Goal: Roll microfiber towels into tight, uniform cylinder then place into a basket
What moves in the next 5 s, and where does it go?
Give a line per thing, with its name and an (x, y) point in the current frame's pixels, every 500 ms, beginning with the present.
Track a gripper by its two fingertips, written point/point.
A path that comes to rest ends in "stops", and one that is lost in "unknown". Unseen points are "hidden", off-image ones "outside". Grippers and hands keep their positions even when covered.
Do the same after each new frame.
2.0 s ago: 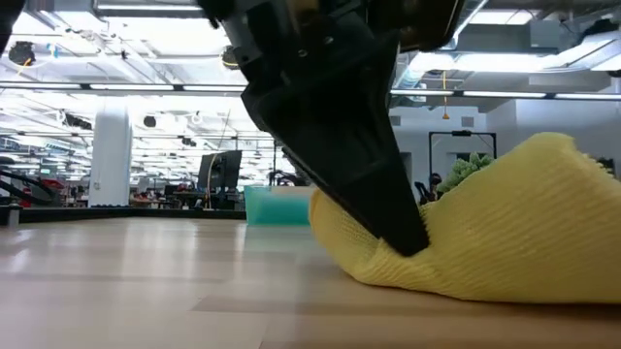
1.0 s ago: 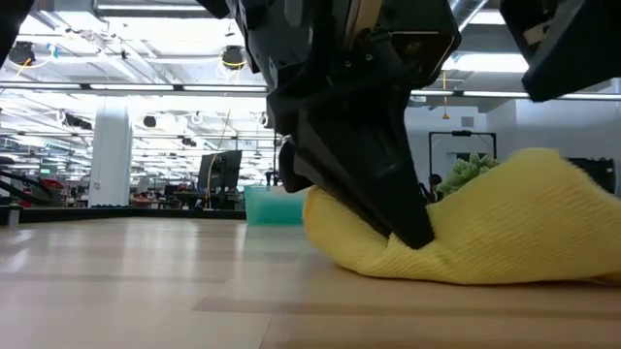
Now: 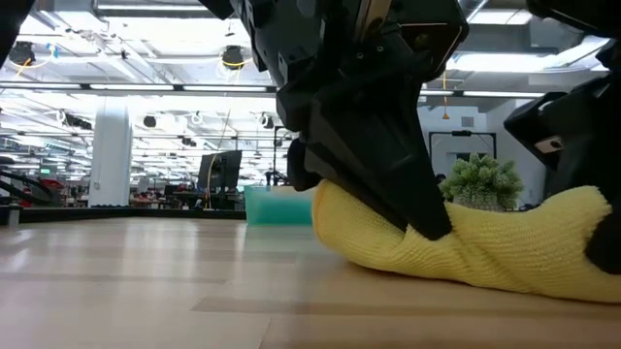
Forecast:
yellow microfiber towel: (481, 242) (483, 246) (493, 256) (501, 255) (506, 255) (512, 256) (512, 257) (477, 250) (477, 247) (477, 244) (477, 240)
robot's left gripper: (432, 238)/(432, 238) (438, 234)/(439, 234) (414, 247)/(427, 242) (381, 202)/(369, 219) (402, 215)/(377, 253) (414, 247)/(390, 284) (420, 274)/(408, 295) (359, 265)/(357, 266) (300, 217)/(299, 215) (323, 188)/(324, 184) (346, 222)/(347, 219)
robot's right gripper: (611, 275)/(543, 260) (613, 285)/(599, 281) outside outside outside outside outside outside outside outside outside

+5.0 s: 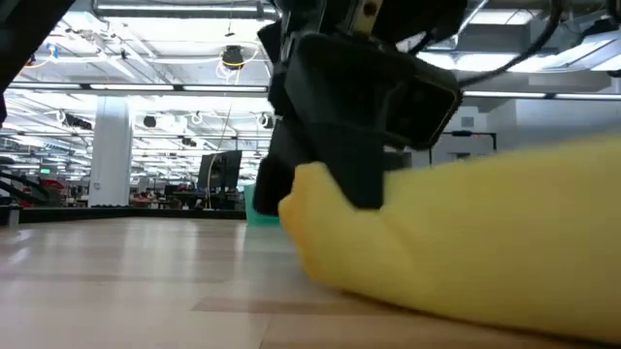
yellow microfiber towel: (477, 240) (470, 279) (472, 279) (474, 278) (483, 237) (481, 235) (472, 256) (471, 261) (471, 263) (472, 265) (474, 269)
robot's left gripper: (346, 222)/(347, 219) (331, 295)/(333, 292) (340, 301)/(342, 298) (342, 301)/(345, 298) (333, 300)/(336, 297) (331, 300)/(334, 297) (325, 297)/(328, 293) (324, 300)/(328, 296) (311, 300)/(331, 265) (302, 215)/(302, 198) (383, 160)/(352, 166)

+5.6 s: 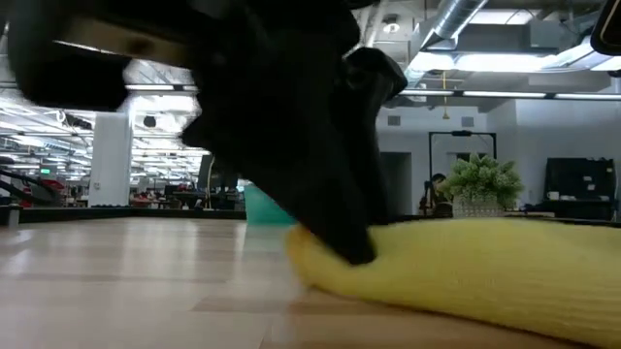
yellow microfiber towel: (475, 273) (482, 274) (483, 264) (484, 260) (484, 258) (485, 256) (487, 260) (486, 262) (483, 259) (473, 242) (470, 241)
robot's left gripper: (383, 242)/(361, 260) (376, 280)/(360, 293) (367, 299)/(351, 314) (370, 299)/(357, 313) (369, 301)/(373, 309) (369, 302)/(373, 309) (369, 302)/(372, 310) (366, 304)/(371, 311) (372, 285)/(370, 292) (350, 178)/(333, 192) (355, 169)/(340, 186)
robot's right gripper: outside outside outside outside outside outside outside/(571, 242) outside/(568, 281) outside outside outside

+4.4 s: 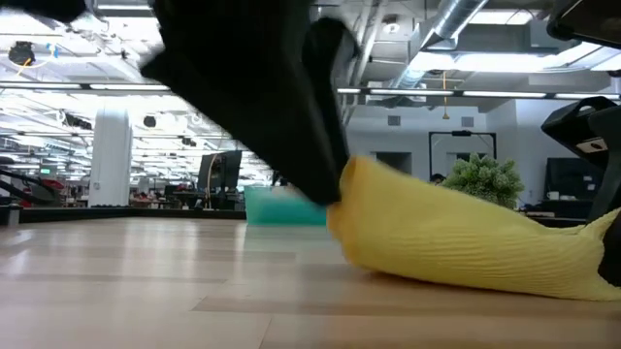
robot's left gripper: (343, 207)/(327, 219) (353, 165)/(337, 183) (406, 126)/(390, 160) (381, 183)/(315, 242) (377, 207)/(339, 255) (383, 108)/(334, 160) (397, 164)/(330, 229) (393, 213)/(339, 276) (395, 126)/(364, 178) (417, 49)/(358, 91) (414, 197)/(364, 261)

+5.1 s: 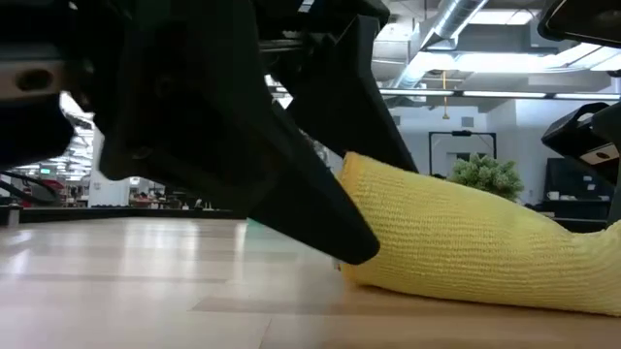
yellow microfiber towel: (470, 245) (465, 241) (472, 252) (470, 264) (475, 270) (475, 272) (455, 264) (450, 269) (441, 271) (434, 263) (426, 255)
robot's left gripper: (411, 195)/(364, 259) (454, 71)/(414, 114) (418, 188)/(360, 243) (393, 251)/(331, 320) (395, 287)/(386, 312) (362, 345)/(363, 343) (301, 310)/(304, 298) (307, 296)/(315, 285) (280, 317)/(288, 309) (226, 334)/(232, 328) (215, 339)/(223, 332)

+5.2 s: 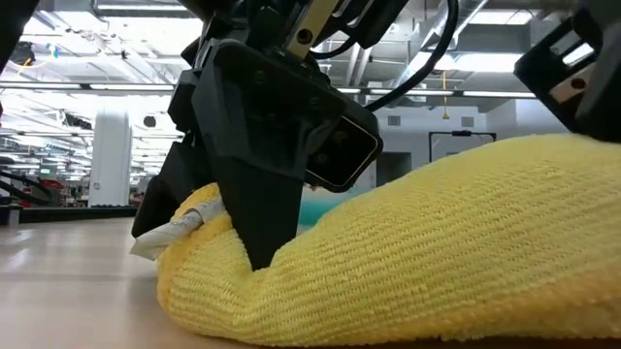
yellow microfiber towel: (423, 252) (404, 275) (412, 266) (412, 265) (411, 265) (408, 266) (405, 272) (407, 271) (400, 265) (409, 254) (406, 251)
robot's left gripper: (215, 338)/(222, 331) (217, 339)/(224, 331) (218, 339)/(226, 331) (219, 339)/(227, 331) (220, 338)/(227, 331) (223, 338)/(229, 330) (239, 339)/(249, 328) (251, 341)/(268, 317) (233, 306)/(235, 239) (194, 124)/(174, 73) (125, 74)/(81, 5)
robot's right gripper: outside/(586, 135) outside/(583, 296) outside (603, 154)/(520, 188) (610, 144)/(496, 217) (618, 338)/(510, 334) outside outside outside outside (534, 330)/(527, 328)

